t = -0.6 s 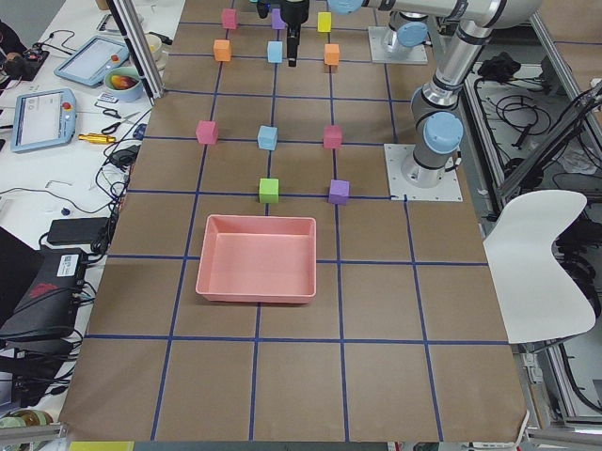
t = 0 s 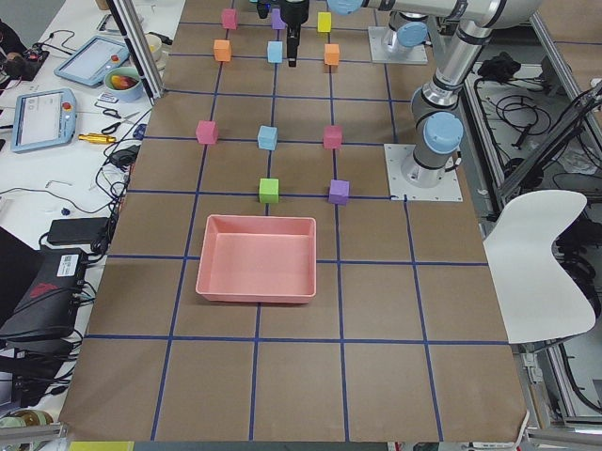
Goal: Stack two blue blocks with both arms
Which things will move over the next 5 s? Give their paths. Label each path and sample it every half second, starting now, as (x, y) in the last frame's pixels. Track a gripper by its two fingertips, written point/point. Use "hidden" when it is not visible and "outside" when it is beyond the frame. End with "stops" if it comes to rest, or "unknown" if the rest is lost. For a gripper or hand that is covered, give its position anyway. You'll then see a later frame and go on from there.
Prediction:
light blue block: (275, 52) hidden hidden hidden hidden hidden (273, 50) (268, 48) (239, 54) (226, 68) (223, 83)
right gripper: (292, 67)/(292, 60) (284, 81)/(284, 74) (276, 96)/(276, 88) (271, 110)/(272, 101) (269, 122)/(269, 112) (267, 134)/(267, 124) (265, 142)/(266, 131) (265, 145)/(266, 134) (267, 145)/(268, 134) (265, 142)/(266, 131) (259, 135)/(260, 124)
left gripper: outside outside outside outside outside outside (275, 52)/(276, 44) (267, 53)/(268, 46) (238, 59)/(239, 50) (225, 73)/(226, 65) (222, 88)/(223, 80)

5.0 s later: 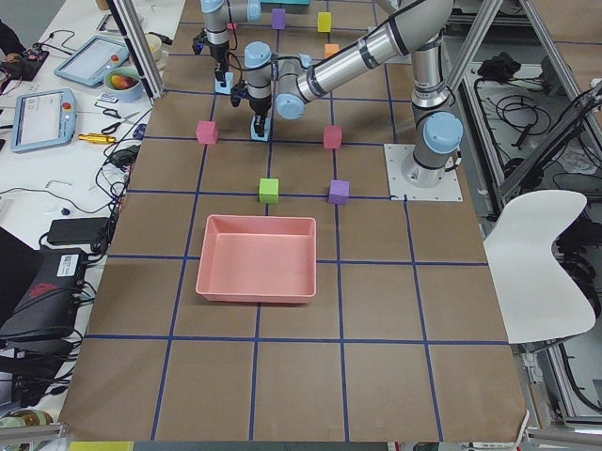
light blue block: (261, 129) (253, 119) (246, 110) (241, 101) (237, 92) (228, 79) (224, 76) stops
right gripper: (260, 135)/(261, 125) (253, 126)/(254, 116) (246, 117)/(247, 106) (242, 108)/(242, 98) (238, 99)/(237, 89) (230, 86)/(229, 76) (226, 82)/(225, 73) (224, 83)/(223, 74) stops

